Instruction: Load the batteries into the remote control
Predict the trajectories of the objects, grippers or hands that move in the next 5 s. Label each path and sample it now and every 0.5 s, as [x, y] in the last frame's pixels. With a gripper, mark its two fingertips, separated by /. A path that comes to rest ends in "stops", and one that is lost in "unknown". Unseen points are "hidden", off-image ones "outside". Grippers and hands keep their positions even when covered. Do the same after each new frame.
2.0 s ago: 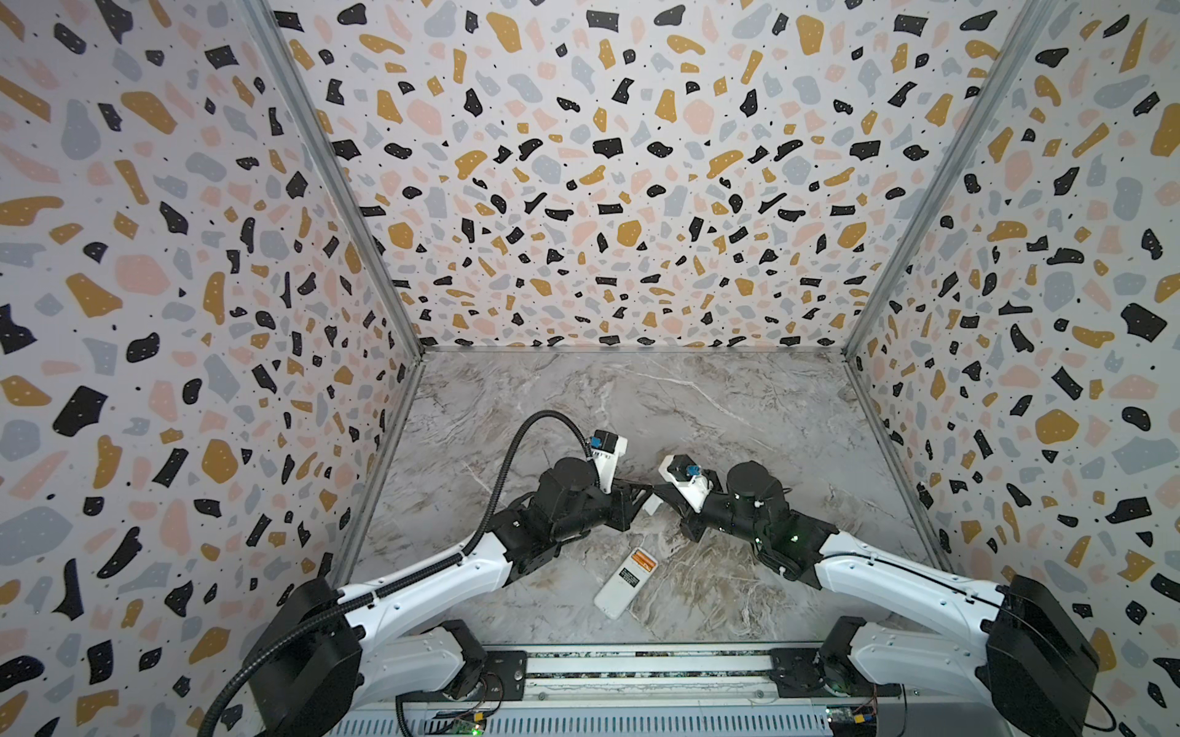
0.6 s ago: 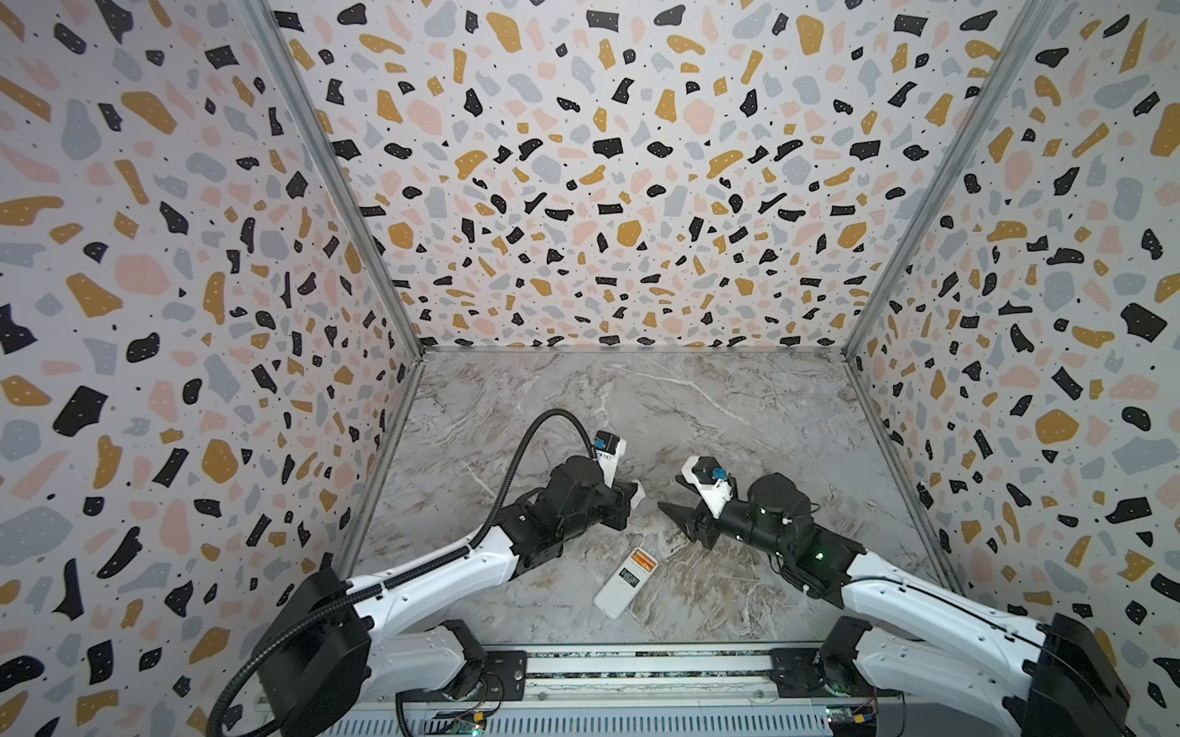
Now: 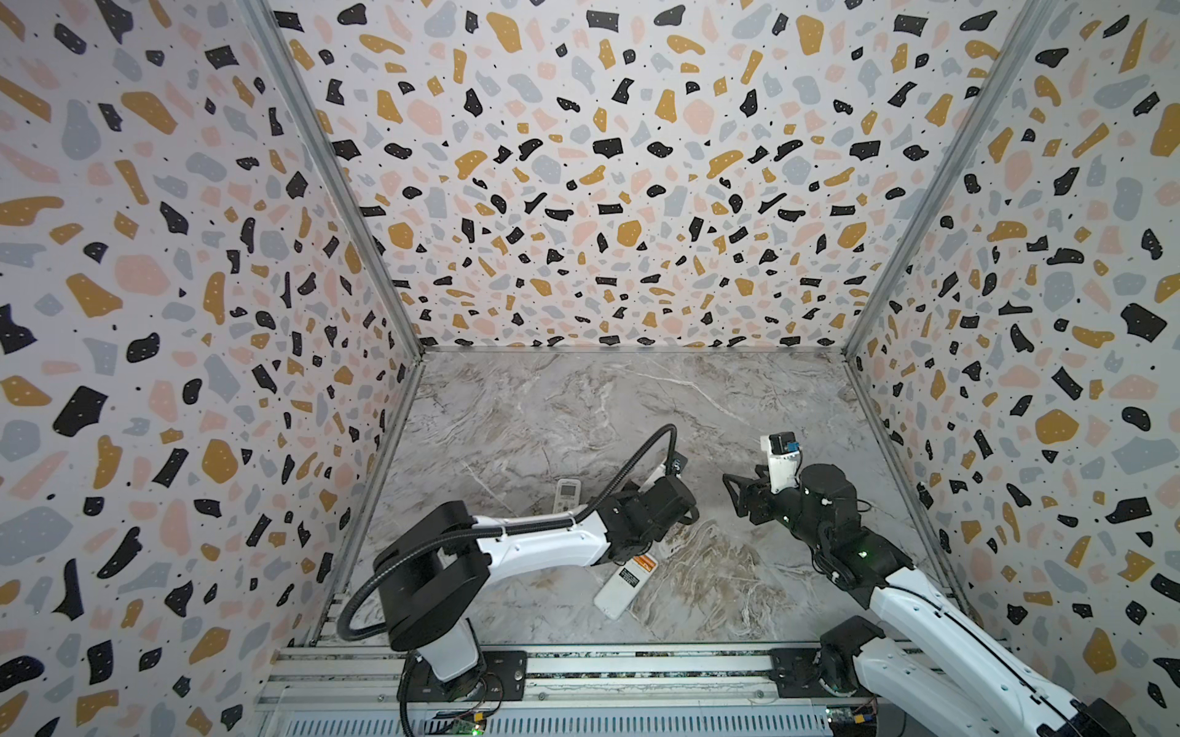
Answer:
robot's left gripper: [652, 493]/[653, 493] [672, 518]/[672, 519] [673, 532]/[684, 545] [667, 560]/[689, 583] [644, 598]/[666, 619] [632, 583]/[655, 599] [615, 580]/[638, 594] [607, 577]/[631, 589] [607, 574]/[631, 586] [610, 568]/[633, 581] [608, 563]/[631, 576]
robot's right gripper: [724, 478]/[754, 469] [738, 477]/[769, 472] [743, 479]/[774, 474] [739, 484]/[770, 478] [709, 503]/[739, 493] [687, 512]/[715, 496] [654, 505]/[677, 486] [666, 519]/[686, 500] [680, 537]/[699, 520] [677, 555]/[697, 539] [663, 579]/[683, 555]

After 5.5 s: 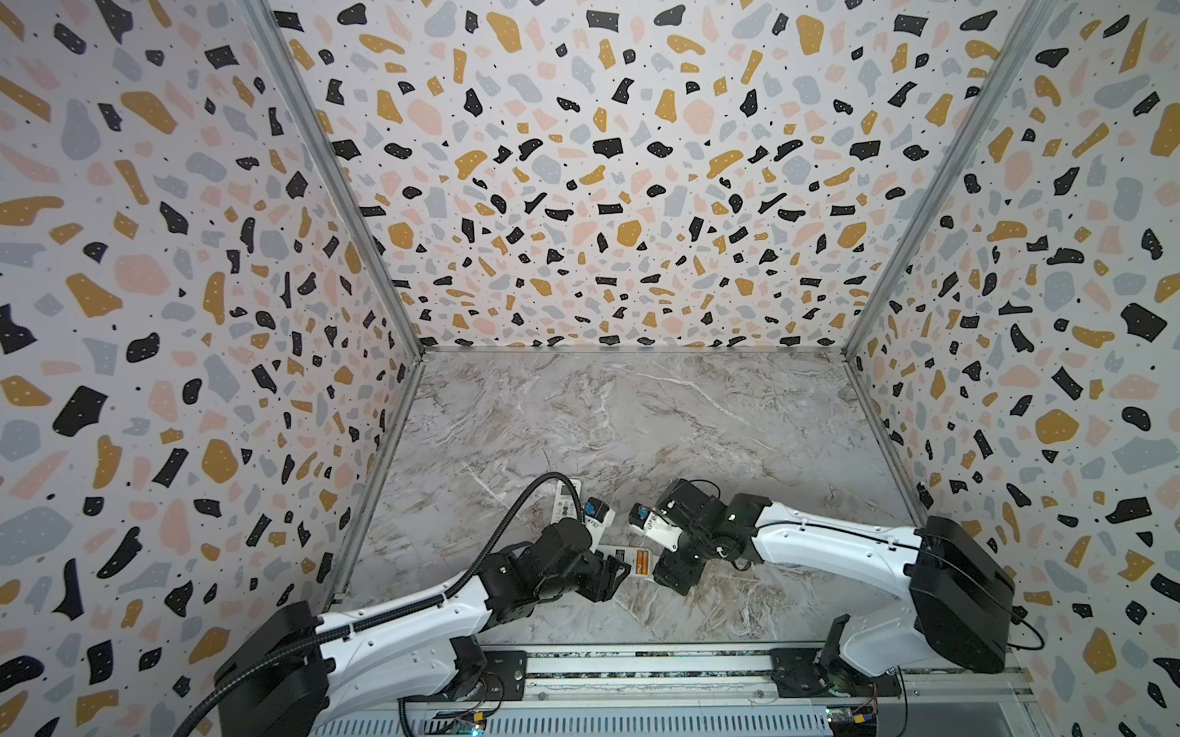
robot's left gripper: [605, 556]/[629, 568] [601, 550]/[625, 560] [600, 548]/[624, 558] [599, 547]/[623, 557] [598, 546]/[622, 556] [596, 544]/[619, 552] [587, 544]/[611, 550] [582, 548]/[607, 553] [575, 553]/[599, 557] stops
robot's right gripper: [657, 581]/[674, 543] [653, 589]/[668, 551] [655, 585]/[666, 556] [658, 581]/[665, 558] [657, 581]/[663, 557] [665, 582]/[670, 558] [660, 575]/[664, 550] [650, 576]/[653, 552] stops

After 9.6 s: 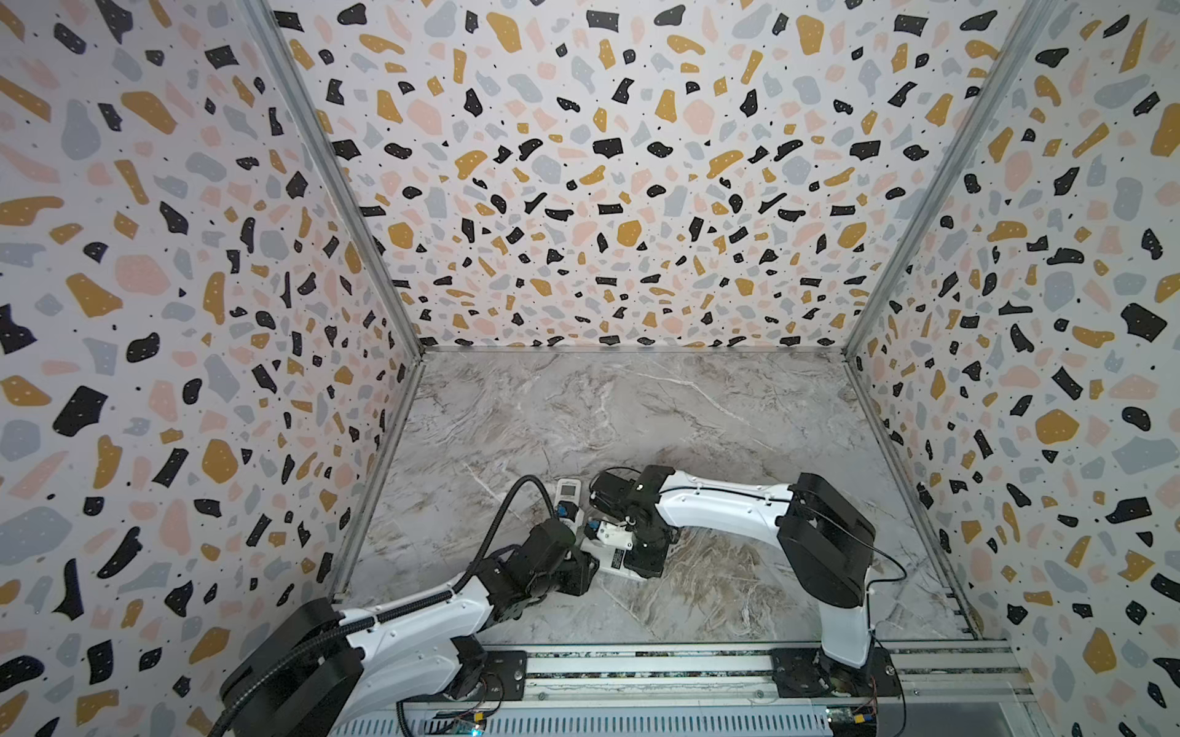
robot's right gripper: [643, 578]/[649, 556] [640, 569]/[644, 556] [637, 541]/[651, 519] [653, 554]/[682, 534] [656, 557]/[687, 544] [639, 568]/[670, 557] [635, 568]/[665, 560] [626, 561]/[650, 557] stops

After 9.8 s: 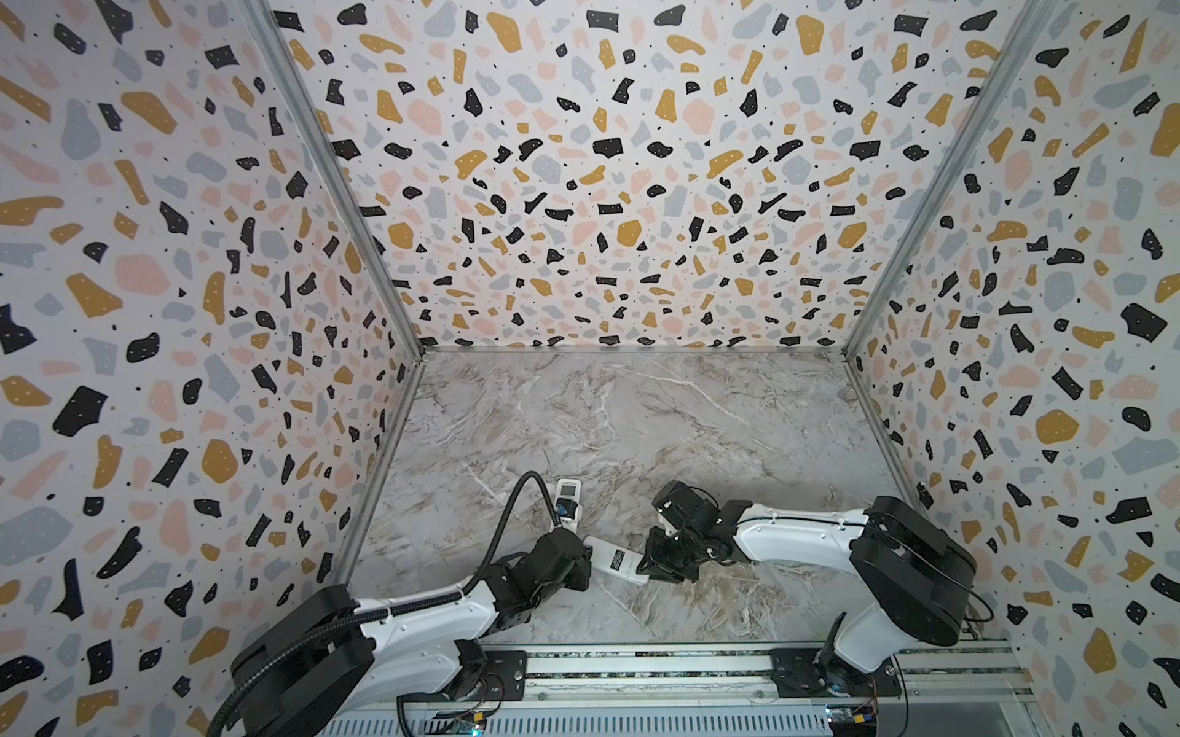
robot's left gripper: [585, 550]/[594, 552] [584, 551]/[593, 553] [584, 551]/[592, 553] [584, 551]/[592, 552] [584, 552]/[591, 553] [582, 557]/[604, 564] [579, 553]/[608, 559] [563, 533]/[598, 533] [557, 519]/[594, 516] [552, 513]/[589, 510] [558, 505]/[593, 504]
robot's right gripper: [637, 572]/[646, 576] [635, 572]/[646, 577] [634, 573]/[645, 577] [632, 573]/[645, 578] [624, 571]/[644, 578] [611, 576]/[647, 579] [612, 575]/[653, 564] [611, 577]/[645, 542] [619, 591]/[642, 547] [626, 590]/[643, 553] [629, 579]/[641, 556]

